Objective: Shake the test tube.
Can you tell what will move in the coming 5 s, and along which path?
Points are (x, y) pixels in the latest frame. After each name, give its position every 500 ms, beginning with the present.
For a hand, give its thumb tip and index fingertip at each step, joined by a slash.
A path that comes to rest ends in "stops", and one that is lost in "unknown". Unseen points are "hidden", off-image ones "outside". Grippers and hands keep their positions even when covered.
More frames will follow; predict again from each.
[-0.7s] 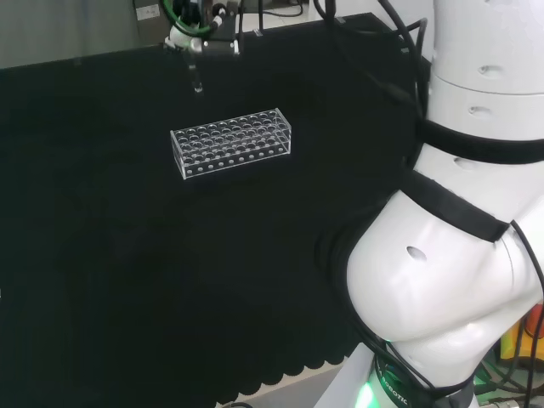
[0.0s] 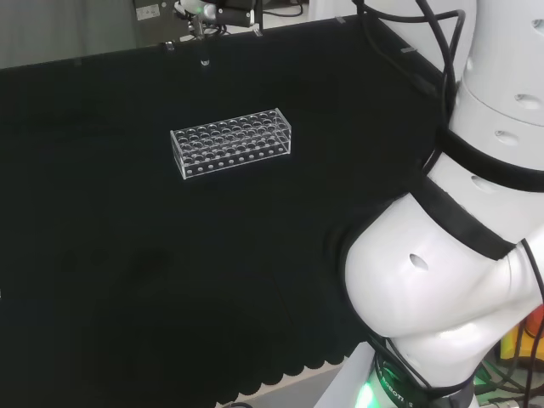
clear glass test tube: (201, 41) (165, 54) (129, 66) (176, 64) (255, 53) (294, 45) (264, 49) (216, 54) (168, 58) (221, 55) (273, 53)
five-fingered robot hand: (199, 22)/(187, 18) (166, 29)/(153, 27) (133, 36)/(119, 36) (179, 36)/(165, 35) (256, 27)/(243, 26) (294, 21)/(281, 20) (263, 25)/(250, 24) (216, 28)/(203, 27) (170, 31)/(156, 31) (220, 29)/(207, 28) (271, 27)/(258, 26)

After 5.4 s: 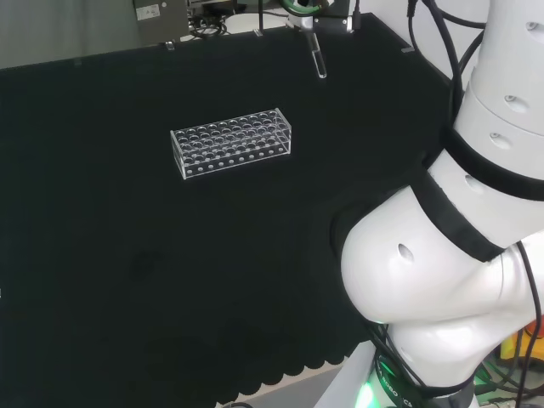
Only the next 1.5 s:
clear glass test tube: (314, 51) (267, 57) (220, 63) (173, 70)
five-fingered robot hand: (311, 25)/(298, 25) (265, 31)/(252, 30) (220, 36)/(207, 35) (174, 42)/(161, 41)

